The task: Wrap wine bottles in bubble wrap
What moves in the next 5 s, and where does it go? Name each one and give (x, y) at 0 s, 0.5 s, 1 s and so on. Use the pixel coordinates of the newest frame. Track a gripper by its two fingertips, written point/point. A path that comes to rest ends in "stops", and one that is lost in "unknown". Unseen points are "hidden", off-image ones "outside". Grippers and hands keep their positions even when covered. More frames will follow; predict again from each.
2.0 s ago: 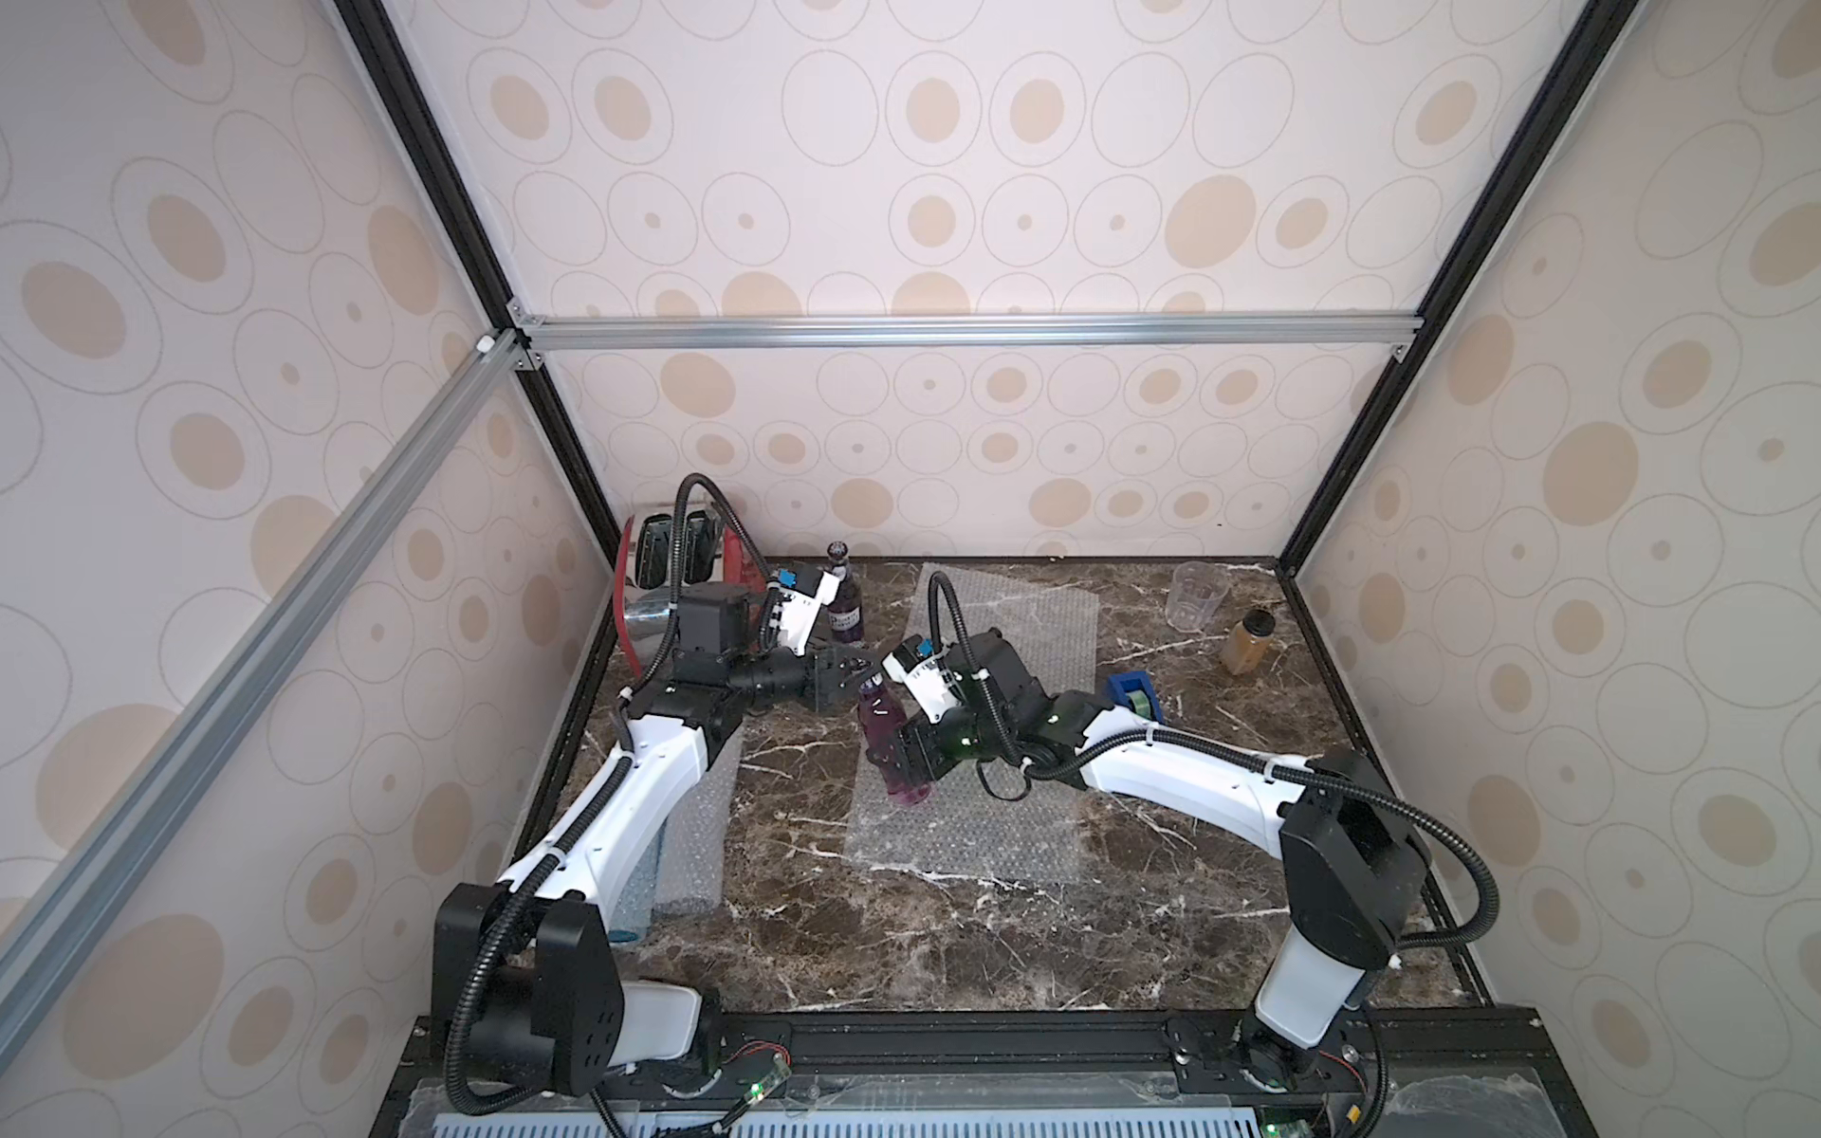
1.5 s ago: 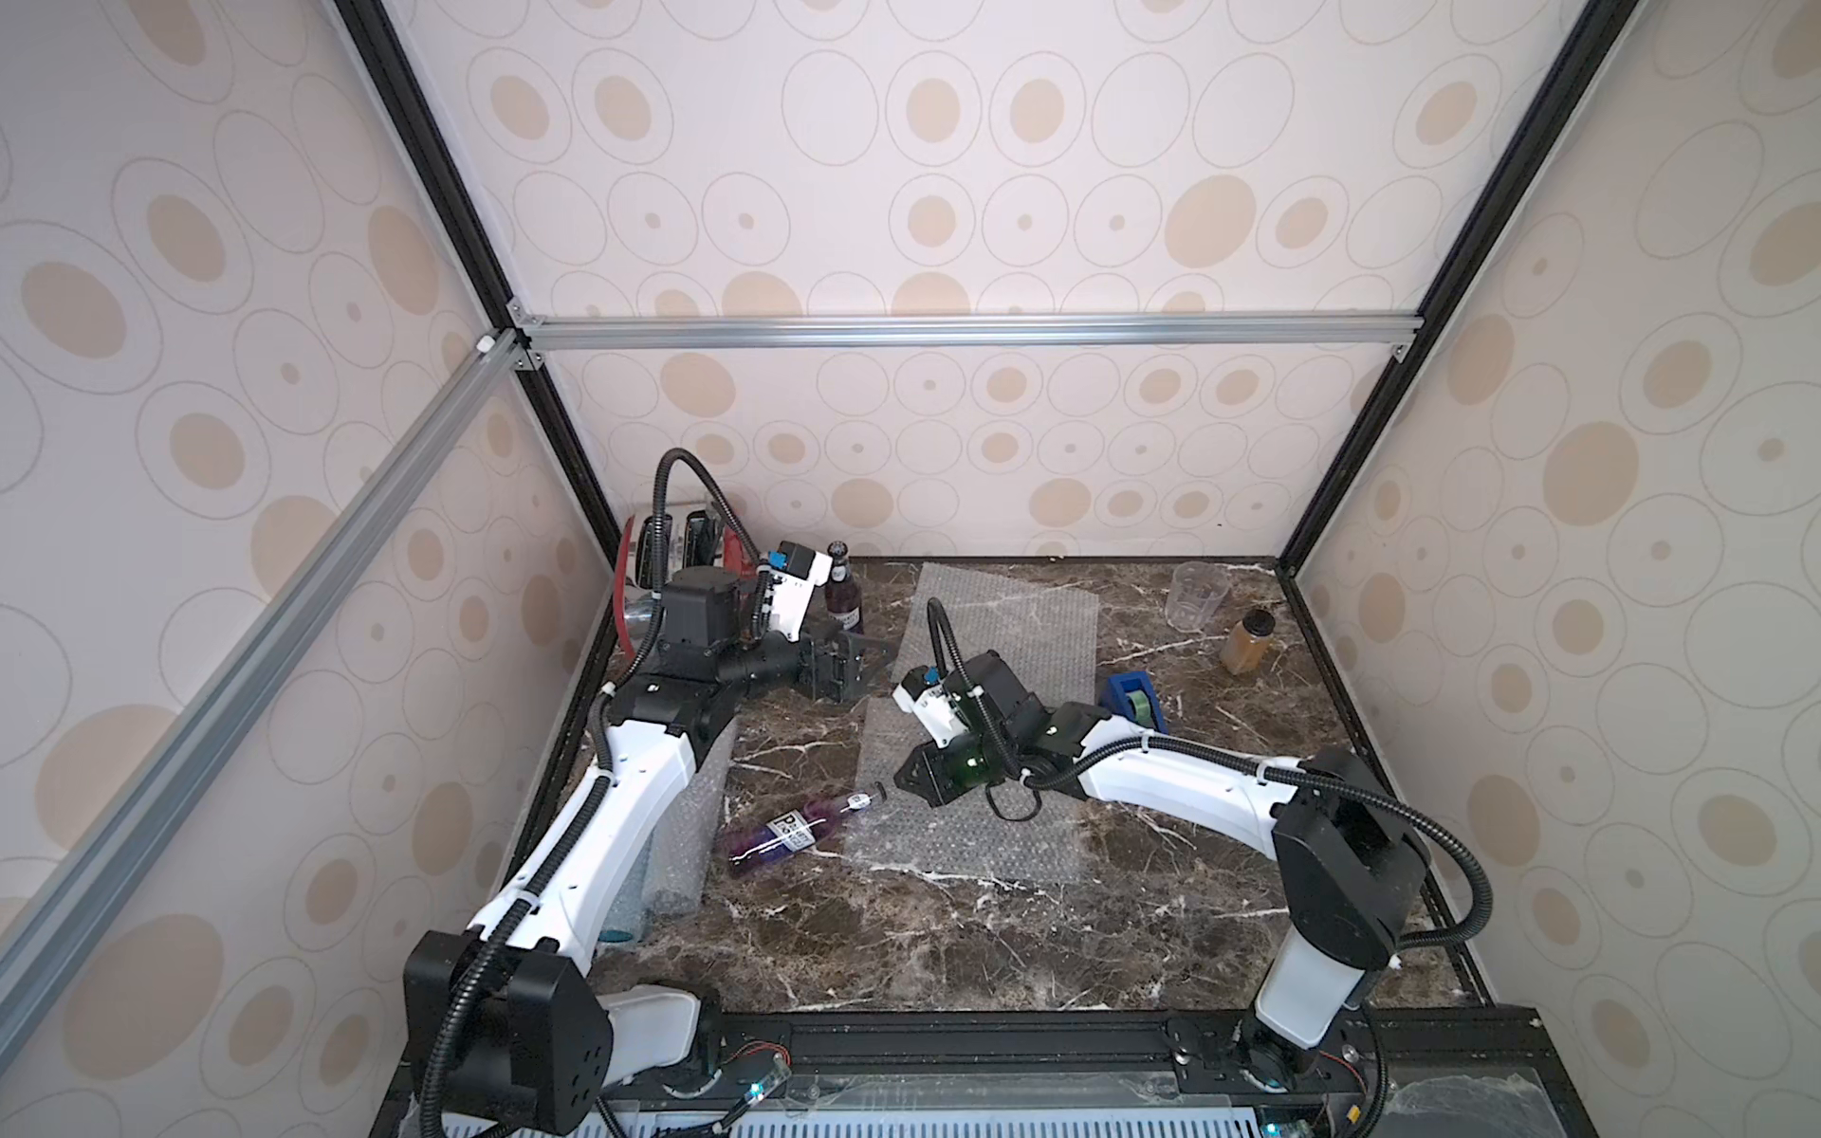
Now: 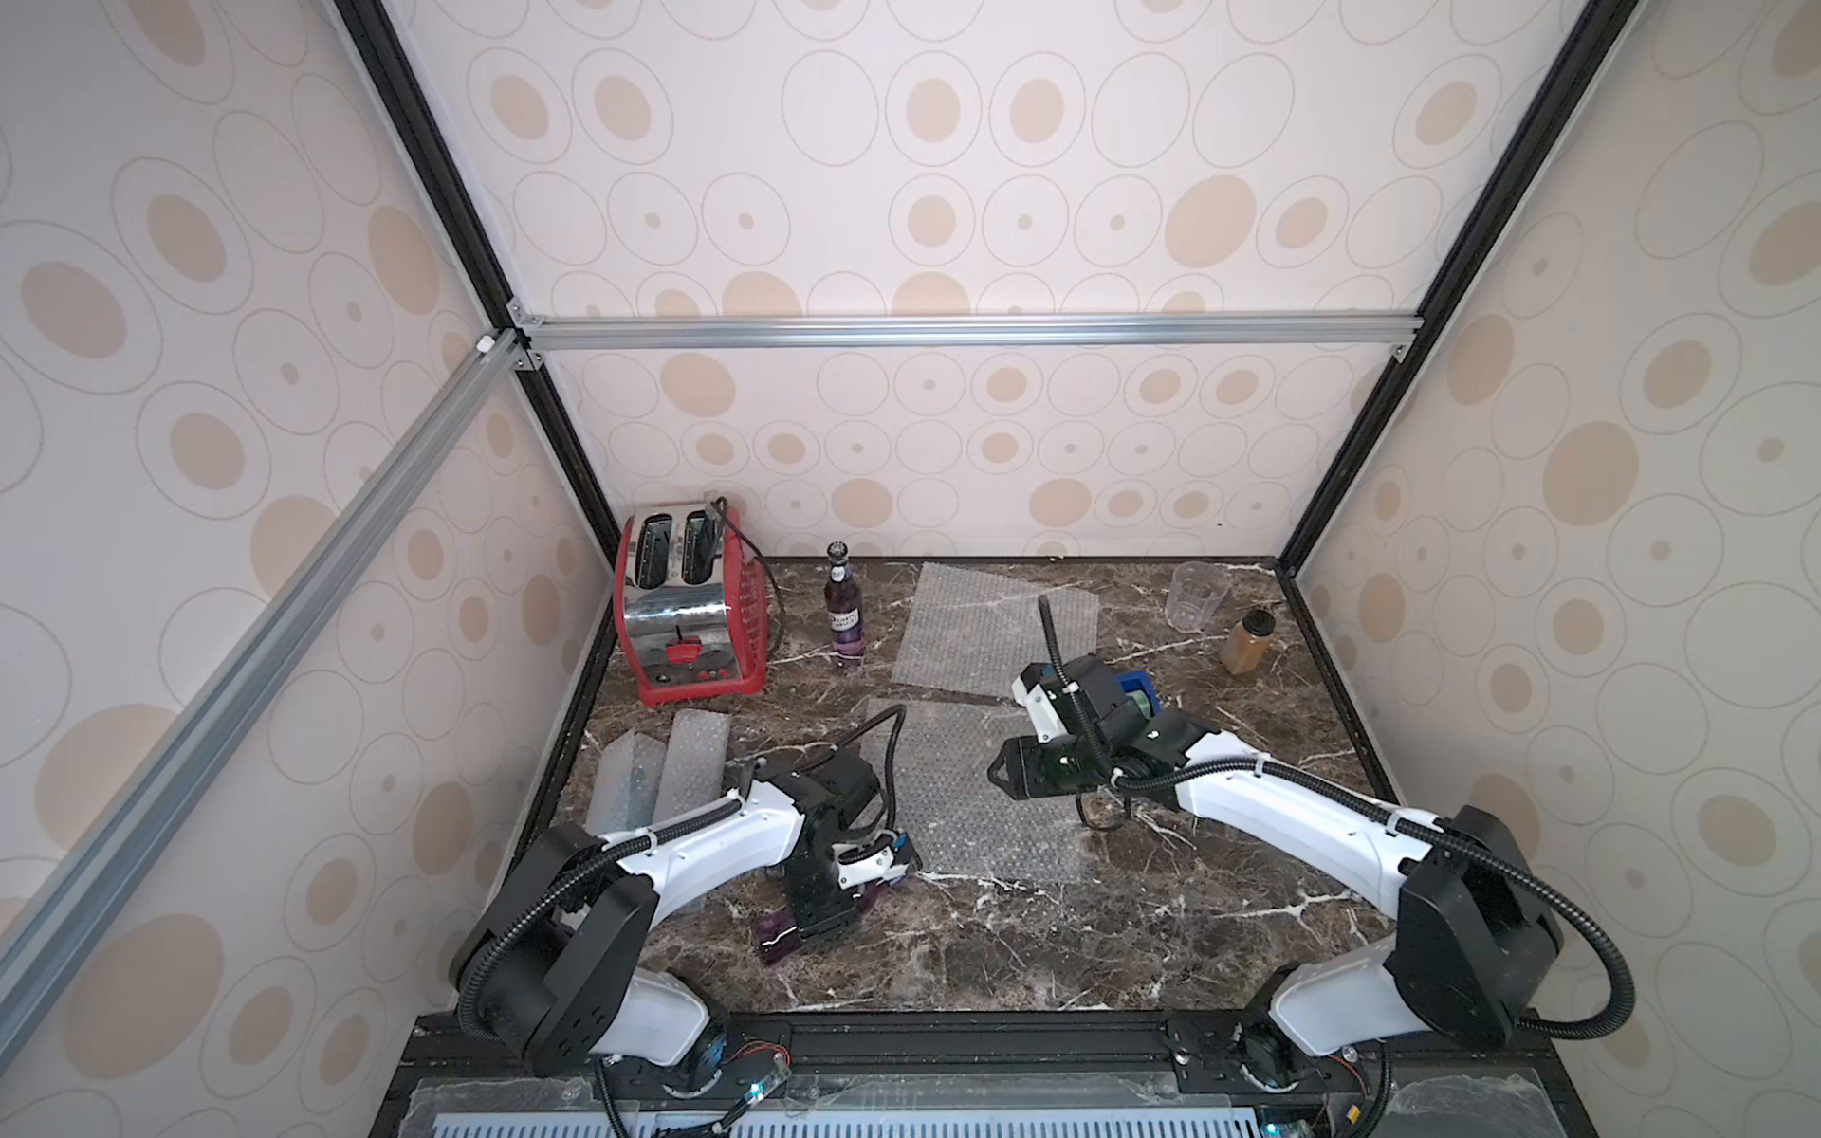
purple wine bottle: (834, 910) (867, 861) (953, 778) (971, 769) (970, 777) (970, 783) (975, 788) (972, 786) stops
clear bubble wrap sheet: (970, 791) (970, 791) (970, 791) (970, 791) (966, 790) (960, 788) (953, 788) (937, 786) (928, 785) stops
robot's left gripper: (822, 898)/(837, 943) (840, 876)/(854, 914) (963, 766)/(994, 778) (966, 779)/(1000, 777) (964, 798)/(998, 792) (961, 798)/(994, 791) (952, 793)/(999, 784) (940, 760)/(988, 751) (947, 753)/(987, 746) (948, 743)/(993, 736) (936, 755)/(974, 752)
robot's right gripper: (991, 774)/(1020, 772) (1021, 756)/(1051, 756) (1072, 771)/(1119, 782) (1069, 809)/(1108, 827) (1054, 802)/(1088, 823) (1015, 792)/(1043, 813) (995, 800)/(1023, 820) (968, 786)/(998, 800) (949, 792)/(981, 802) stops

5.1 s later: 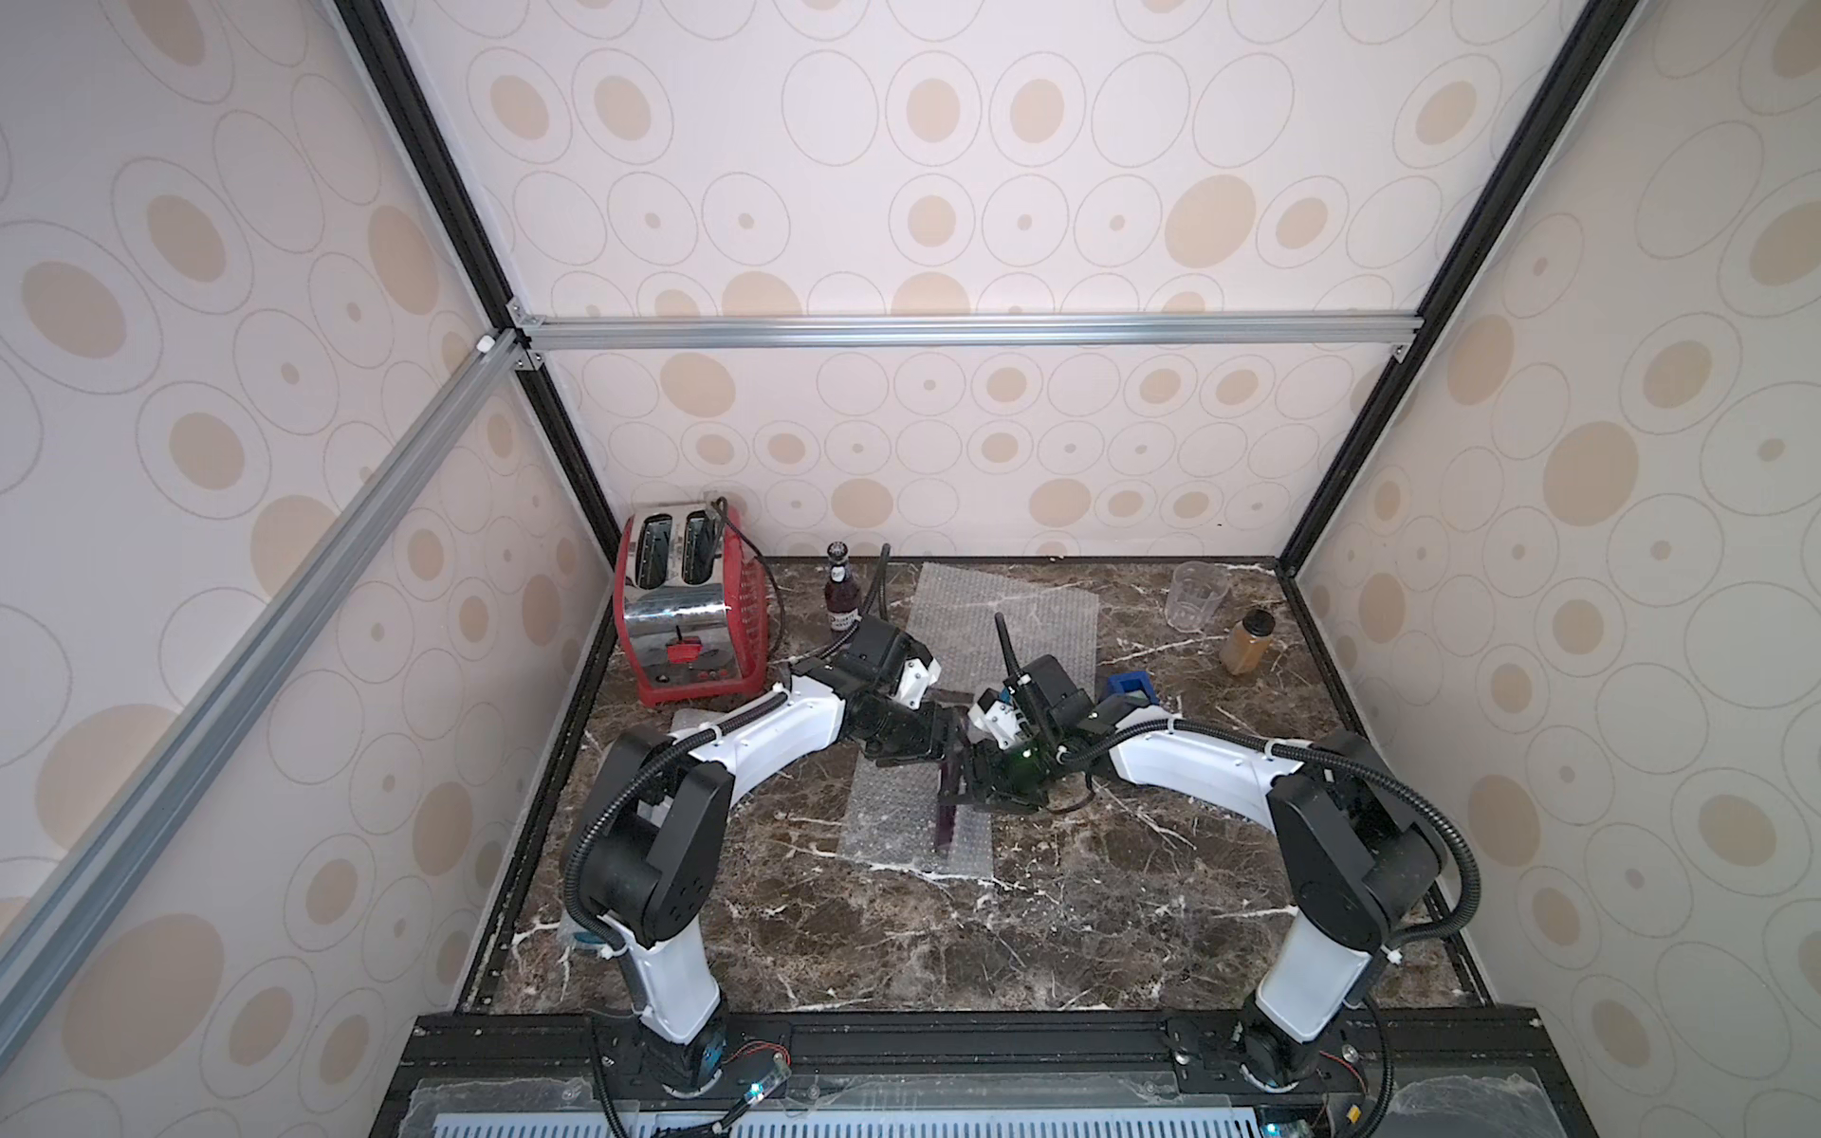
robot's left gripper: (931, 757)/(973, 754) (926, 755)/(972, 756) (920, 746)/(970, 747) (921, 744)/(962, 746) (927, 749)/(949, 750) (936, 770)/(957, 771) (952, 777)/(957, 777) (945, 779)/(947, 779) (939, 792)/(941, 792) (925, 786)/(939, 786) (913, 791)/(940, 791)
robot's right gripper: (939, 797)/(972, 806) (939, 799)/(969, 808) (934, 791)/(964, 800) (923, 788)/(951, 797) (913, 781)/(938, 790) (928, 779)/(956, 787) (983, 793)/(1015, 802) (974, 791)/(1005, 800) (955, 798)/(986, 807) stops

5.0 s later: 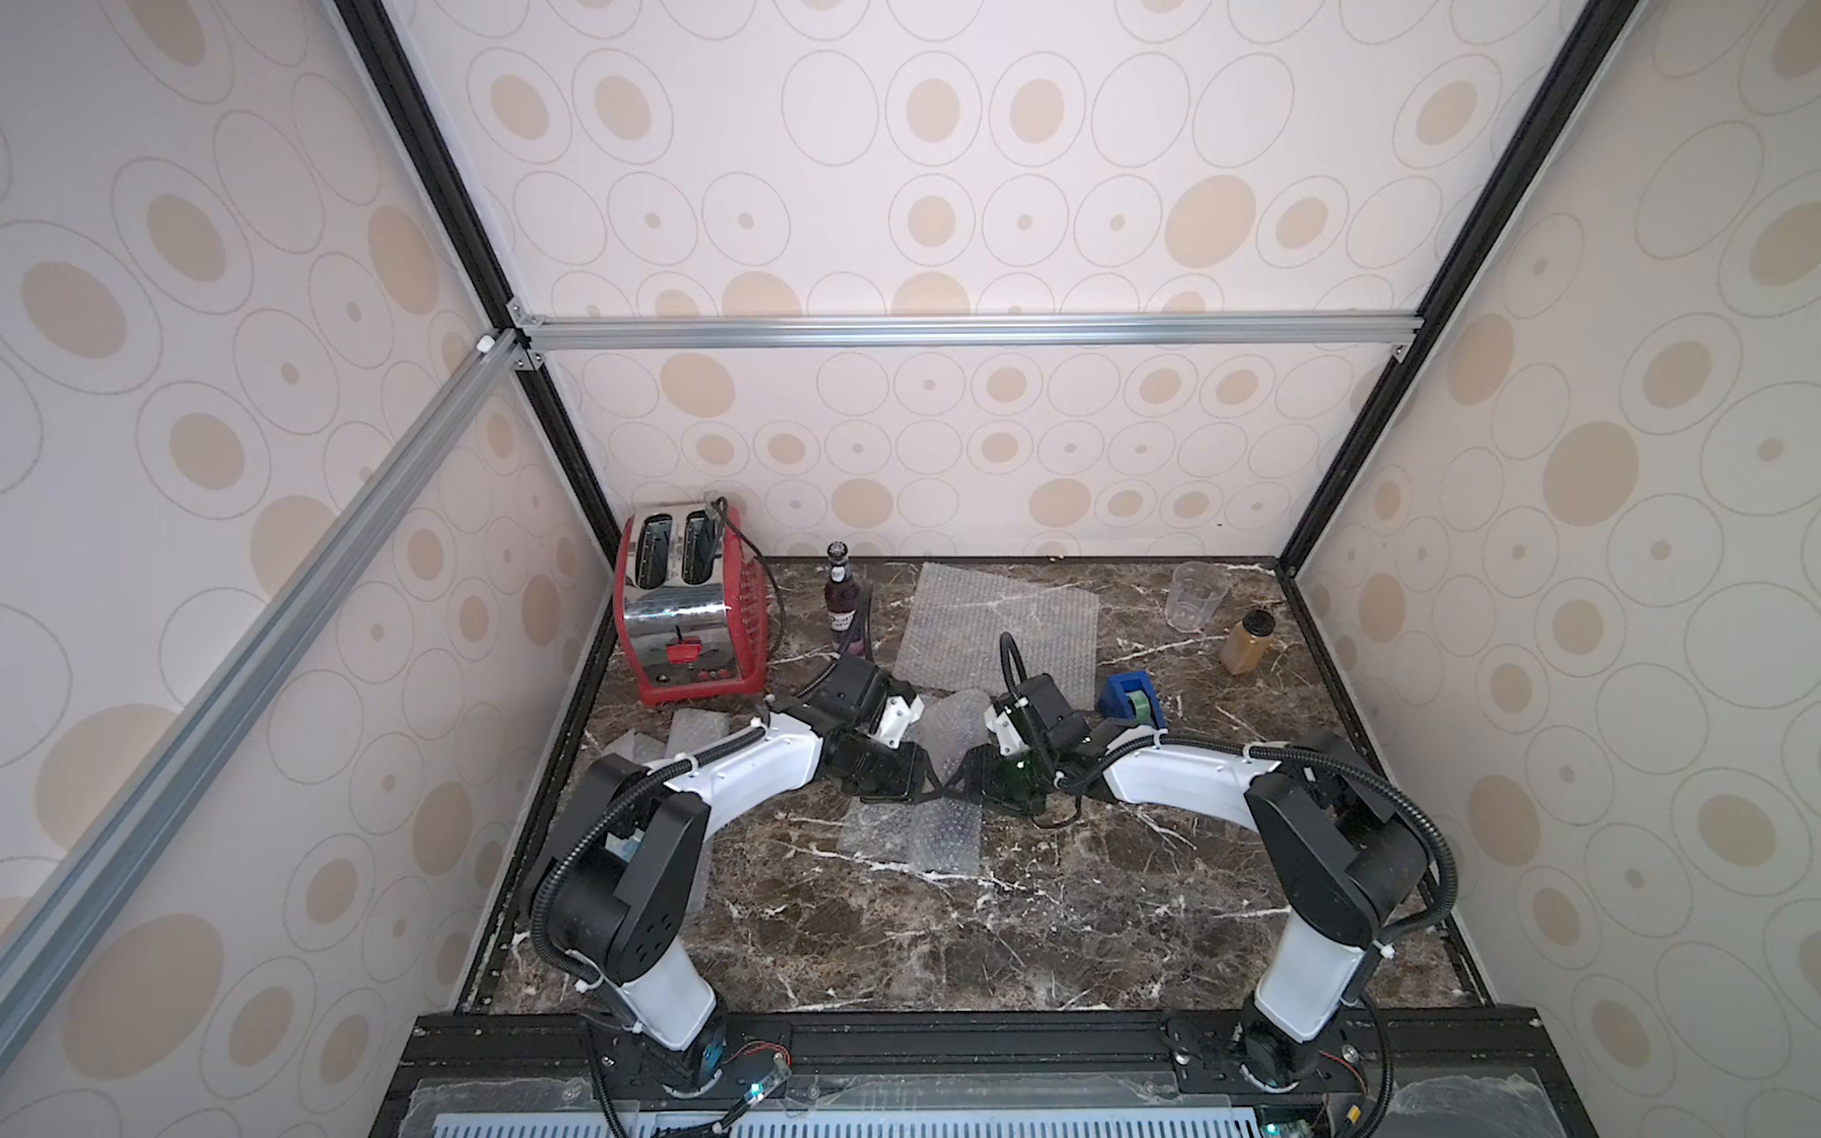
robot's left gripper: (913, 791)/(940, 791) (931, 801)/(935, 801) (920, 800)/(938, 799) (917, 804)/(955, 803) (931, 814)/(961, 808) (931, 801)/(933, 801) (929, 792)/(931, 792) (935, 799)/(938, 798) (935, 806)/(948, 805) (901, 798)/(928, 795) (853, 776)/(884, 768)

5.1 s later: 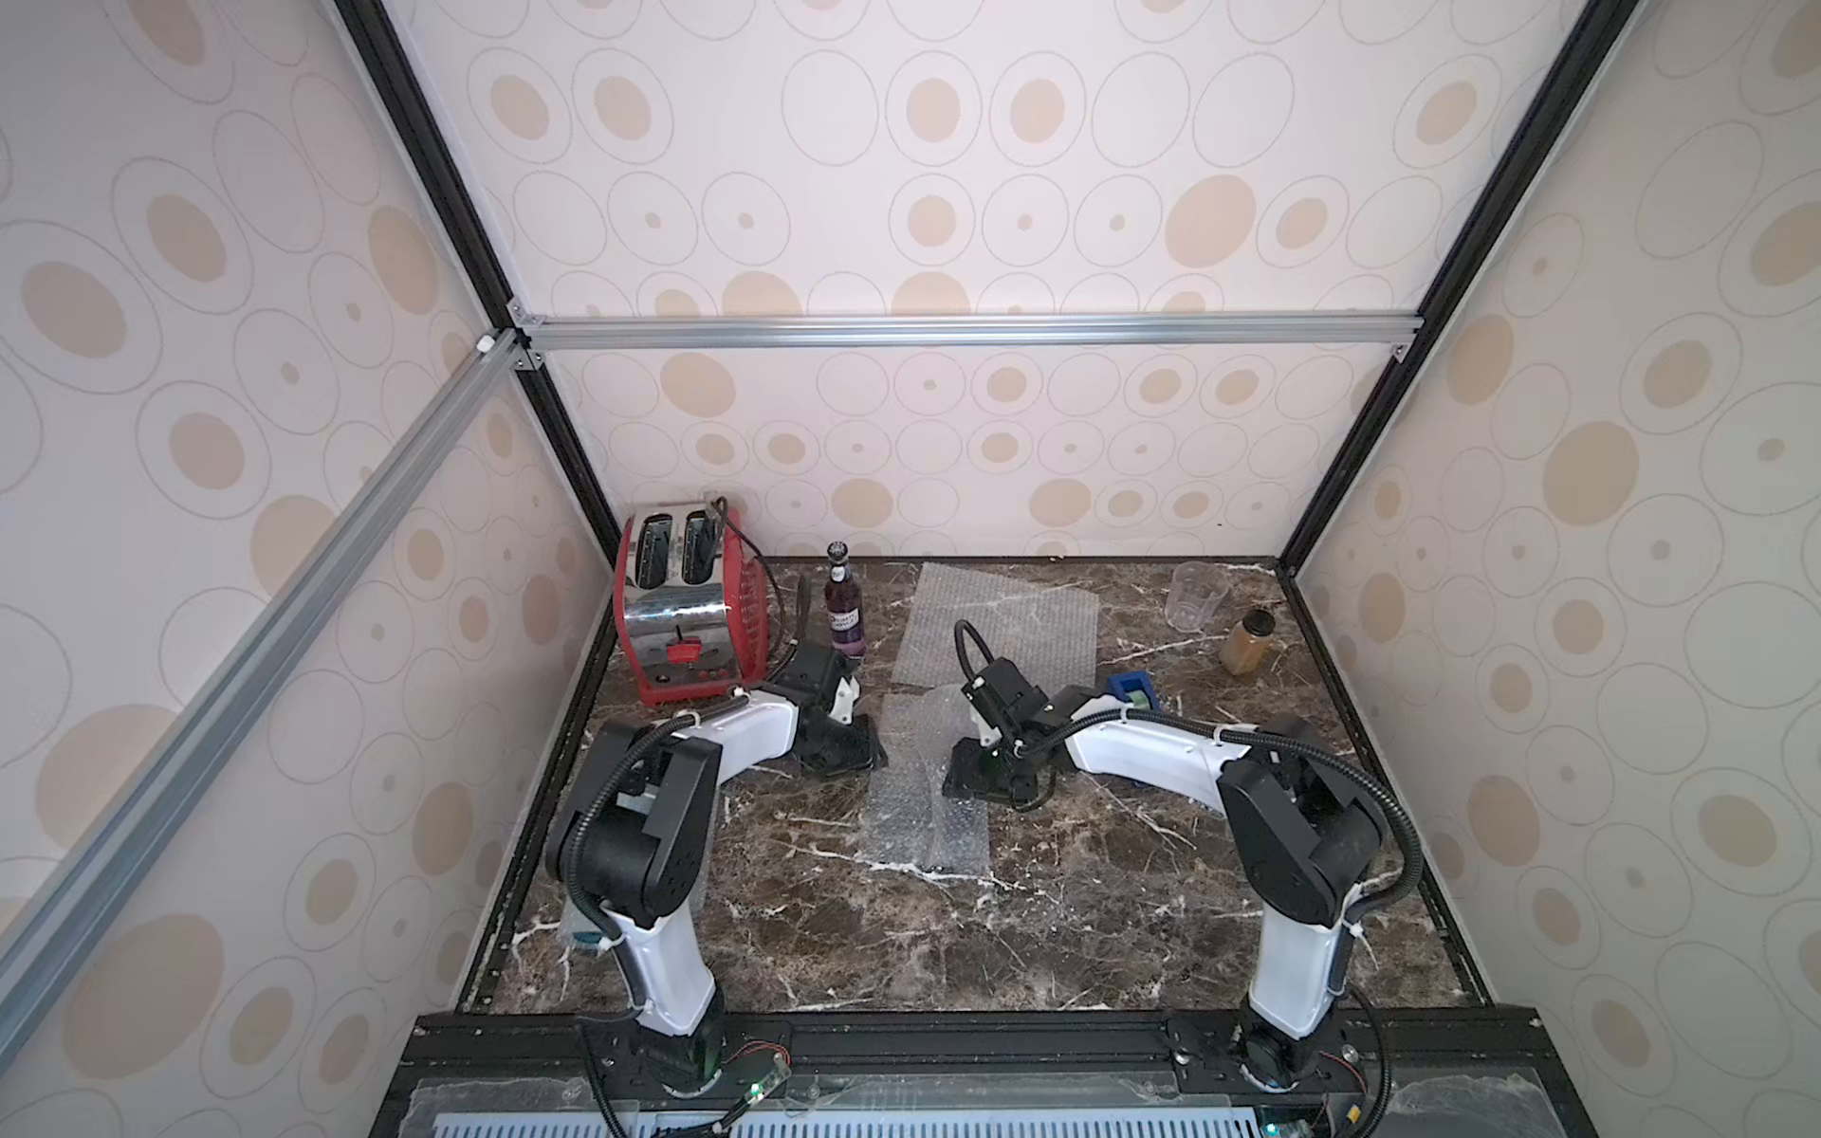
robot's left gripper: (860, 768)/(885, 761) (889, 773)/(894, 771) (904, 756)/(906, 755) (929, 762)/(930, 761) (837, 759)/(858, 754) (895, 734)/(904, 731) (930, 749)/(935, 746) (917, 747)/(935, 740) (911, 748)/(913, 747) (930, 776)/(932, 776) (897, 755)/(918, 748)

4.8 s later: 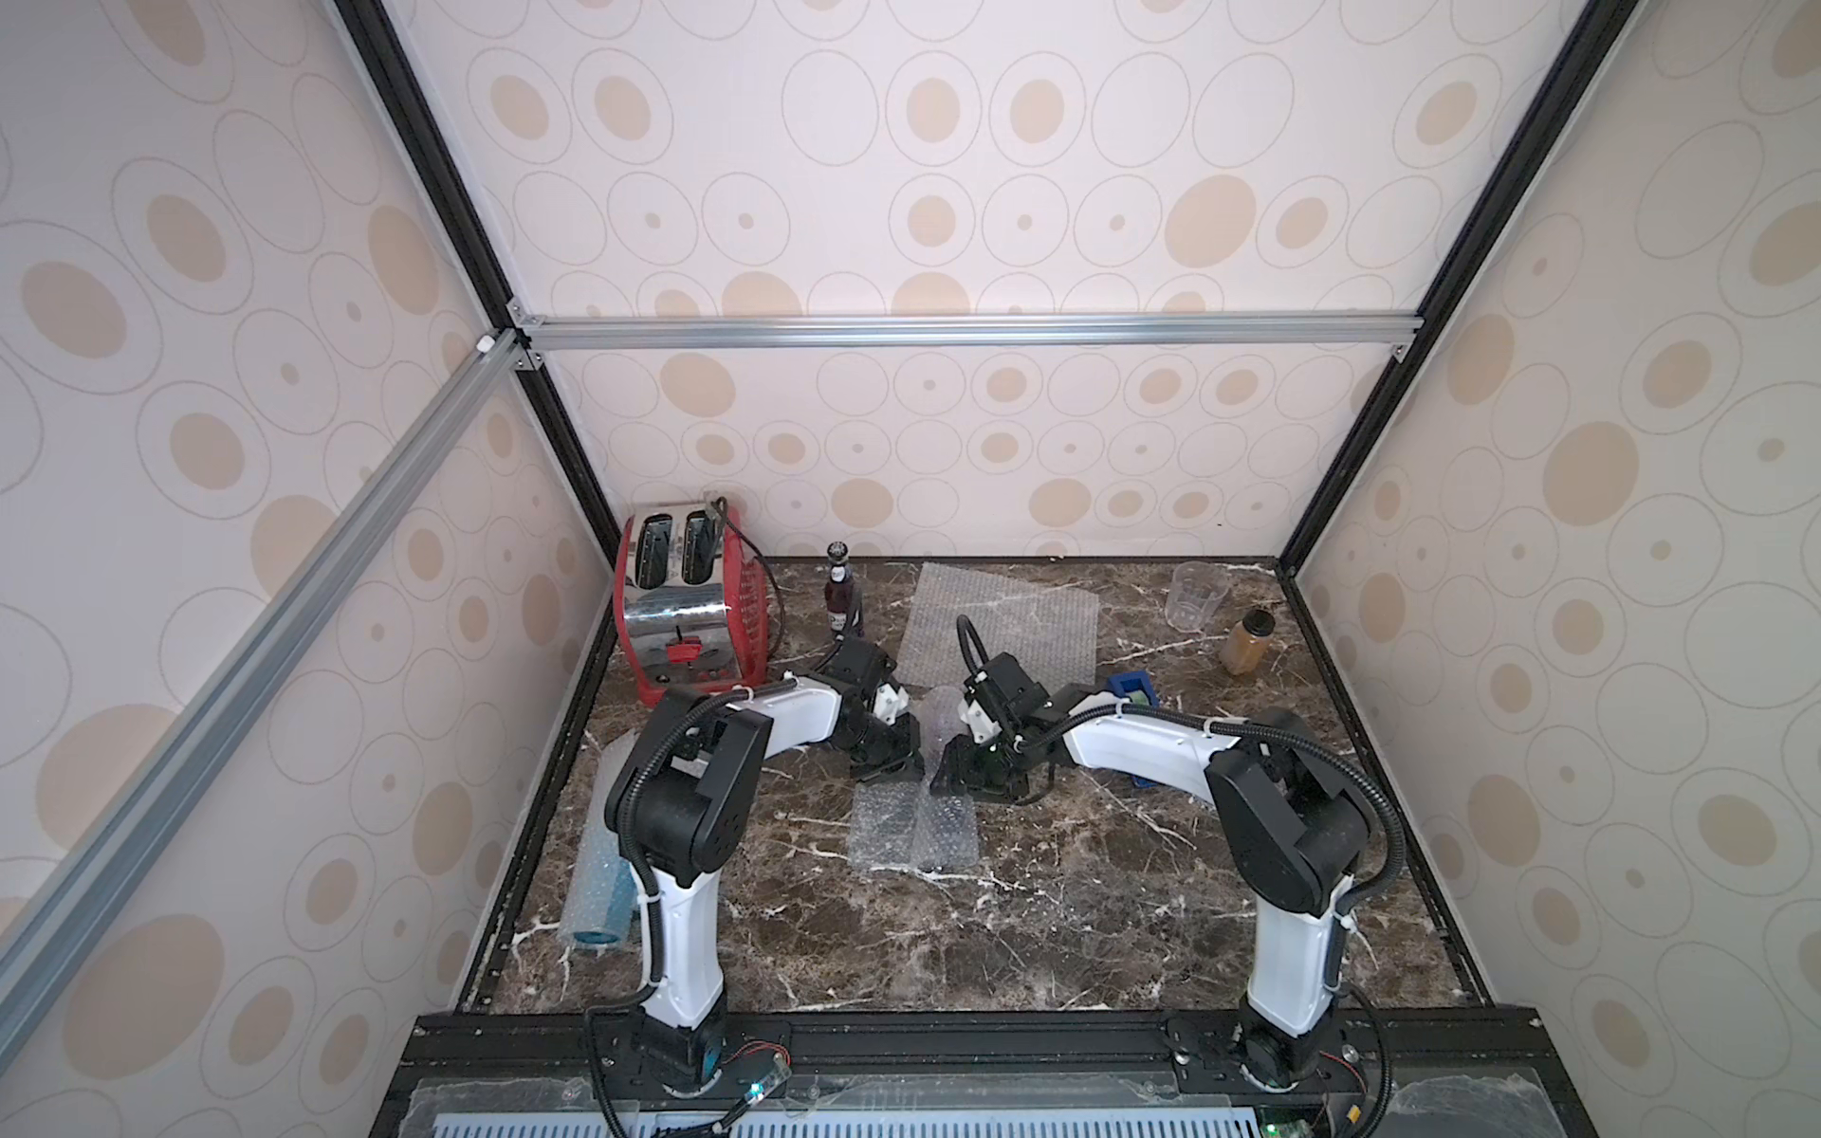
clear bubble wrap sheet: (919, 780) (916, 780) (916, 780) (918, 780) (927, 780) (944, 780) (966, 779) stops
robot's left gripper: (927, 775)/(931, 773) (848, 737)/(875, 728) (858, 763)/(874, 757) (882, 752)/(884, 751) (936, 751)/(938, 750) (956, 751)/(958, 750) (978, 753)/(979, 752) stops
robot's right gripper: (935, 792)/(966, 797) (934, 792)/(965, 797) (934, 792)/(965, 797) (934, 792)/(964, 797) (933, 792)/(964, 796) (940, 791)/(971, 795) (969, 816)/(1008, 819) (974, 792)/(1012, 800) (983, 806)/(1005, 810) (984, 798)/(1021, 806) (977, 814)/(1008, 818)

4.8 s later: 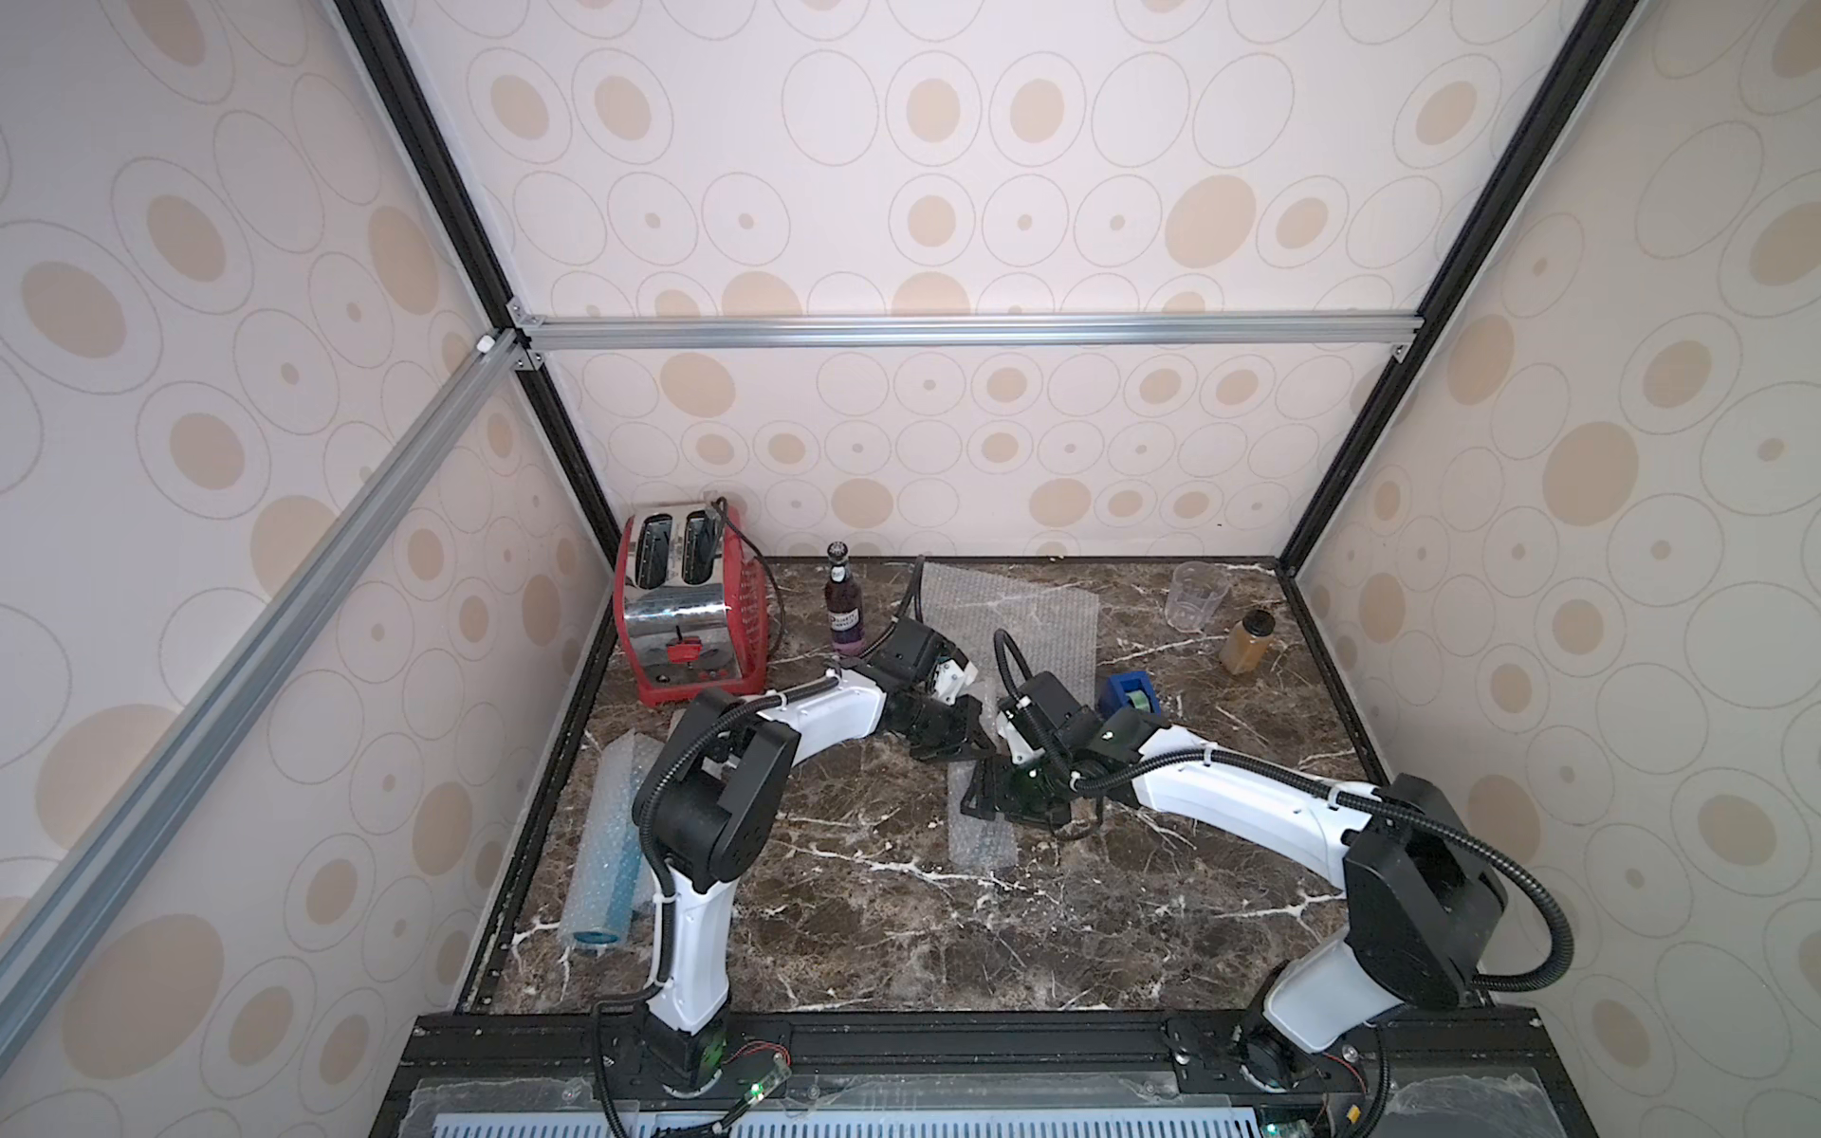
purple wine bottle: (982, 785) (984, 785) (978, 785) (956, 784) (933, 782) (928, 782) (925, 781) (919, 779) (908, 776) stops
clear bubble wrap sheet: (979, 777) (982, 777) (977, 777) (955, 775) (933, 774) (928, 776) (925, 775) (919, 773) (908, 771) stops
robot's left gripper: (988, 755)/(990, 754) (991, 756)/(993, 755) (988, 755)/(1007, 751) (942, 747)/(973, 738) (888, 753)/(935, 746) (891, 787)/(928, 783) (888, 782)/(921, 778) (881, 778)/(915, 774) (855, 759)/(910, 759) (845, 790)/(896, 793) (859, 790)/(898, 793)
robot's right gripper: (964, 807)/(1005, 815) (1007, 808)/(1011, 808) (1001, 824)/(1002, 824) (972, 817)/(974, 817) (952, 823)/(954, 824) (940, 829)/(944, 830) (933, 802)/(954, 808) (940, 779)/(947, 782) (922, 771)/(926, 772) (903, 767)/(907, 769) (907, 760)/(923, 767)

